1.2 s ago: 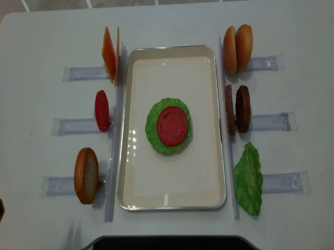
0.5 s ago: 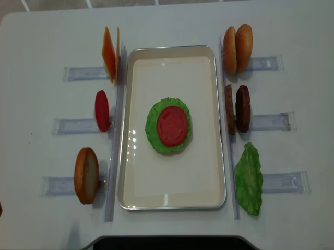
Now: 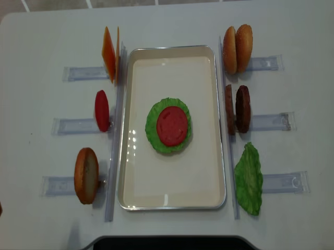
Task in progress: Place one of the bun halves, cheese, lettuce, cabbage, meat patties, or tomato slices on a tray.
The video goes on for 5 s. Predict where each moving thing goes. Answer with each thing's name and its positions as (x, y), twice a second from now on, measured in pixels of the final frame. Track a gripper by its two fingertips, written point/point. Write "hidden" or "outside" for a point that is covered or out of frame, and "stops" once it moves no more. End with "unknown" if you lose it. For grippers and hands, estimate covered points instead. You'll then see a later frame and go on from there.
brown meat patty: (230, 110) (230, 110) (230, 110) (230, 110) (230, 110) (230, 110) (230, 110) (230, 110) (229, 100) (192, 93) (162, 108)
black robot gripper: outside outside outside (243, 79)/(262, 76) (212, 104)/(235, 99) (211, 109)/(235, 104) (213, 113)/(235, 108) (216, 115)/(234, 109) (222, 91)/(229, 89) (191, 86)/(197, 86) (163, 101)/(168, 103)

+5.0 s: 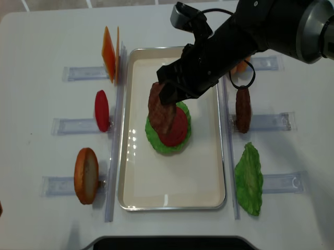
brown meat patty: (162, 108) (159, 109) (162, 114) (165, 118) (167, 121) (170, 123) stops
black robot gripper: (163, 101)/(168, 103) (161, 101)/(166, 104) (163, 106)/(167, 110) (165, 110)/(170, 114) (167, 112)/(174, 115) (182, 102)/(197, 102) (213, 78)/(234, 70) outside outside outside outside

